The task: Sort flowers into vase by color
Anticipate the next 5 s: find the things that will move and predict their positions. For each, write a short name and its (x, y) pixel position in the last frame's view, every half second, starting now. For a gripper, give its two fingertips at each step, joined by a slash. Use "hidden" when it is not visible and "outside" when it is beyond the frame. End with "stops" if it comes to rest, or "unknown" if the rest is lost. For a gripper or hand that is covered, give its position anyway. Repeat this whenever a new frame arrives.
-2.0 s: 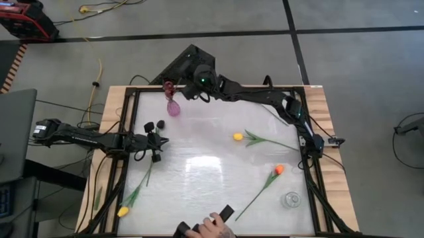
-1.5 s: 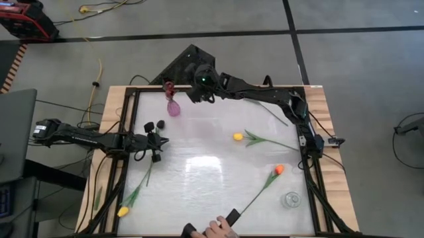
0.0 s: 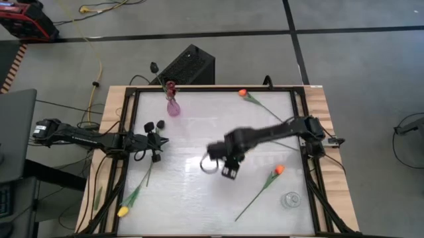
black tulip with green leaves: (154, 147) (154, 147) (154, 147) (154, 147) (154, 147) (154, 147) (154, 147) (155, 147) (167, 138) (173, 121) (172, 104)
robot's left gripper: (169, 140)/(169, 140) (169, 140)/(169, 140) (169, 140)/(169, 140) (172, 153)/(172, 154) (156, 142)/(156, 142) (151, 148)/(155, 151) (149, 149)/(154, 152) (153, 152)/(158, 155) (164, 143)/(164, 144) (176, 127)/(176, 127) (172, 115)/(172, 115)
robot's right gripper: (233, 164)/(236, 156) (231, 180)/(233, 172) (209, 182)/(209, 174) (205, 183)/(204, 174) (190, 172)/(190, 164) (193, 171)/(192, 162) (196, 173)/(195, 165) (198, 173)/(197, 165) (198, 173)/(197, 165) (198, 173)/(198, 165) (203, 169)/(202, 161)

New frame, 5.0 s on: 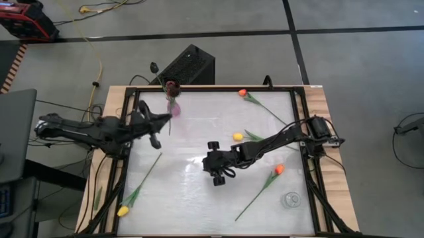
black tulip with green leaves: (172, 104) (156, 79) (151, 65) (147, 70) (153, 70) (159, 70) (164, 72) (166, 73) (169, 76) (169, 82) (169, 83)
robot's left gripper: (172, 115)/(172, 115) (159, 89)/(159, 89) (154, 75)/(154, 75) (152, 78)/(152, 78) (157, 76)/(157, 76) (163, 78)/(163, 78) (167, 79)/(167, 79) (169, 81)/(169, 81) (166, 82)/(169, 85) (163, 88)/(167, 92) (166, 105)/(169, 110)
robot's right gripper: (203, 169)/(202, 161) (205, 153)/(205, 145) (221, 128)/(222, 121) (222, 126)/(224, 118) (222, 127)/(224, 119) (222, 130)/(224, 123) (223, 131)/(225, 124) (223, 135)/(225, 128) (224, 136)/(225, 128) (225, 136)/(226, 129) (227, 137)/(229, 129)

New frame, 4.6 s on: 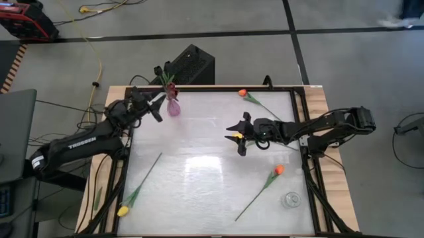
yellow tulip: (260, 140) (260, 140) (260, 140) (260, 140) (259, 140) (253, 143) (245, 156) (275, 174) (285, 178) (289, 180) (289, 183)
robot's left gripper: (162, 90)/(166, 95) (168, 110)/(171, 115) (178, 133)/(179, 139) (186, 138)/(186, 145) (191, 136)/(192, 142) (191, 136)/(191, 142) (191, 137)/(191, 143) (191, 140)/(191, 145) (191, 139)/(192, 144) stops
robot's right gripper: (224, 136)/(226, 129) (230, 138)/(232, 130) (255, 148)/(257, 141) (263, 142)/(266, 136) (266, 144)/(269, 138) (253, 141)/(253, 140) (247, 163)/(247, 163) (274, 180)/(274, 180) (291, 182)/(291, 182) (291, 179)/(291, 178) (289, 187)/(289, 185)

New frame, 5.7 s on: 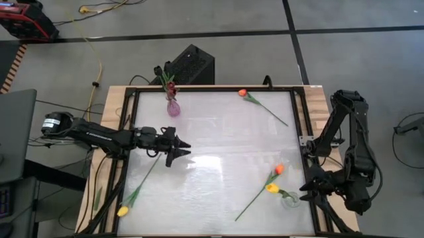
yellow tulip: (138, 189) (138, 189) (138, 189) (138, 190) (149, 186) (174, 175) (201, 159) (212, 158) stops
robot's left gripper: (191, 147)/(191, 152) (170, 161)/(172, 165) (151, 173)/(154, 177) (140, 178)/(144, 183) (154, 178)/(155, 178) (181, 170)/(181, 170) (205, 147)/(205, 147) (218, 151)/(218, 151) stops
robot's right gripper: (300, 199)/(300, 191) (294, 196)/(294, 187) (294, 196)/(294, 187) (294, 196)/(294, 188) (290, 193)/(290, 183) (288, 174)/(288, 166) (265, 139)/(264, 130) (241, 129)/(238, 124) (227, 138)/(223, 135) (222, 145)/(218, 142) (218, 144)/(215, 141)

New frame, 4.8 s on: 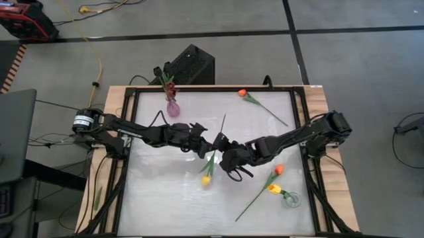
yellow tulip: (213, 155) (213, 156) (213, 157) (212, 158) (211, 159) (215, 168) (236, 158) (269, 162) (302, 186) (301, 198) (293, 204)
robot's left gripper: (218, 148)/(218, 148) (218, 148)/(218, 148) (218, 149)/(218, 149) (217, 150)/(217, 150) (217, 152)/(217, 152) (218, 151)/(218, 153) (215, 140)/(215, 145) (213, 152)/(212, 158) (213, 149)/(213, 155) (213, 145)/(214, 150) (213, 145)/(214, 150)
robot's right gripper: (219, 144)/(215, 141) (217, 143)/(216, 143) (218, 147)/(216, 145) (219, 148)/(215, 144) (219, 146)/(216, 143) (219, 153)/(218, 152) (243, 153)/(243, 152) (281, 153)/(281, 153) (305, 187)/(305, 187) (294, 201)/(294, 201) (291, 201)/(291, 200)

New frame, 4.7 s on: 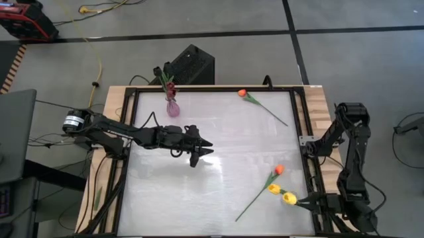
yellow tulip: (297, 201) (291, 206) (296, 206) (295, 181) (279, 124) (262, 102) (248, 108) (249, 111) (257, 125) (262, 139) (285, 152)
robot's left gripper: (213, 145)/(214, 150) (213, 145)/(214, 150) (213, 145)/(213, 150) (218, 145)/(217, 153) (229, 132)/(229, 139) (255, 125)/(254, 132) (257, 127)/(256, 134) (256, 135)/(256, 135) (255, 152)/(255, 152) (265, 166)/(265, 166) (289, 185)/(289, 185)
robot's right gripper: (294, 203)/(294, 202) (291, 202)/(291, 201) (299, 205)/(299, 204) (296, 176)/(296, 175) (277, 129)/(277, 128) (262, 118)/(262, 118) (249, 125)/(249, 124) (248, 130)/(248, 128) (259, 151)/(257, 146) (277, 172)/(275, 167) (286, 158)/(285, 153)

